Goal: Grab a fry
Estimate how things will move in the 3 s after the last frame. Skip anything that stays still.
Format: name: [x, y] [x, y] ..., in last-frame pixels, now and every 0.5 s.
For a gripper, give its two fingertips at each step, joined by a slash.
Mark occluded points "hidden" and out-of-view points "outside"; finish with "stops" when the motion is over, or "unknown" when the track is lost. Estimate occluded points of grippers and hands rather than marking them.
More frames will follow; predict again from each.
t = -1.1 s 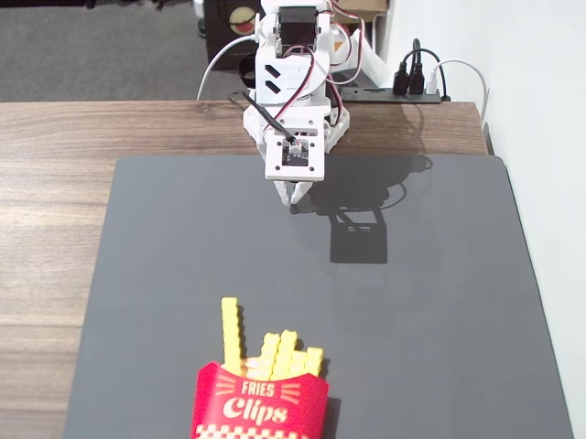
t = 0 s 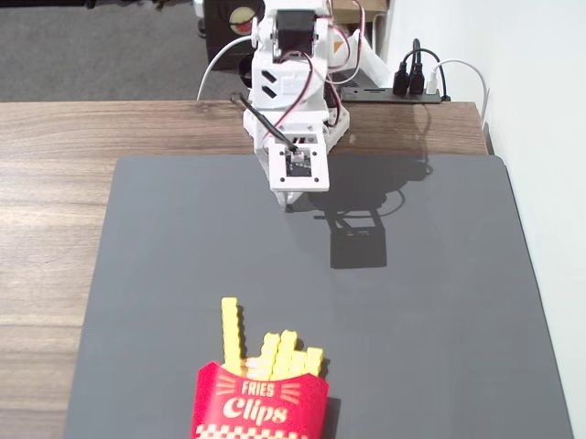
yellow toy fry: [232, 344] [232, 344] [232, 344] [232, 344] [232, 344] [231, 327] [230, 305]
gripper: [286, 203]/[286, 203] [256, 195]/[256, 195] [222, 244]/[244, 245] [201, 298]/[237, 299] [210, 328]/[242, 328] [216, 330]/[224, 331] [228, 279]/[236, 280]

